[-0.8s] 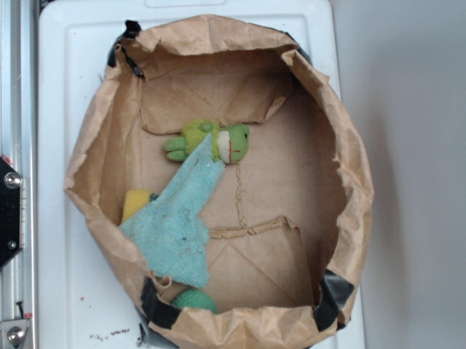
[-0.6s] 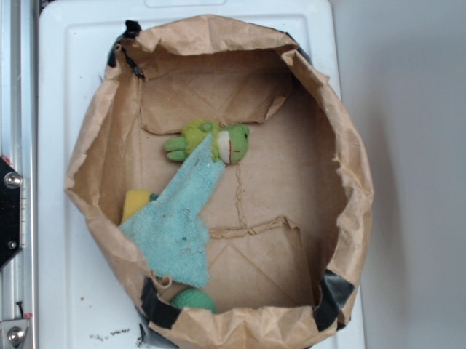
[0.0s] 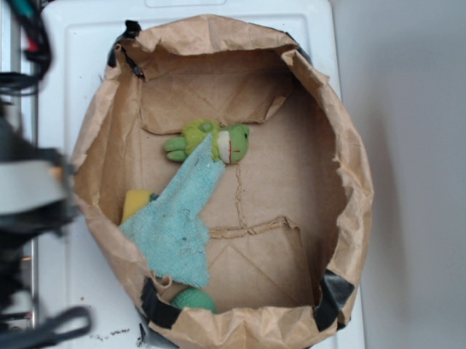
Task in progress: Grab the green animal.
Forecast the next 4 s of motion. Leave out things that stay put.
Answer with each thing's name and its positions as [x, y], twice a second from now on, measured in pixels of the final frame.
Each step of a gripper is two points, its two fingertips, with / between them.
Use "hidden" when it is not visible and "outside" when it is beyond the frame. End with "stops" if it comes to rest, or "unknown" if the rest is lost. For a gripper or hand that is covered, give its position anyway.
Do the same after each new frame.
green plush frog: [208, 142] hidden [208, 142] hidden hidden hidden hidden hidden [196, 144]
black robot gripper: outside [149, 102]/[149, 214] [182, 107]/[182, 213] [209, 112]/[208, 207] [219, 115]/[217, 194] [228, 118]/[225, 180] [233, 124]/[230, 169] [233, 132]/[231, 166] [228, 124]/[226, 164]

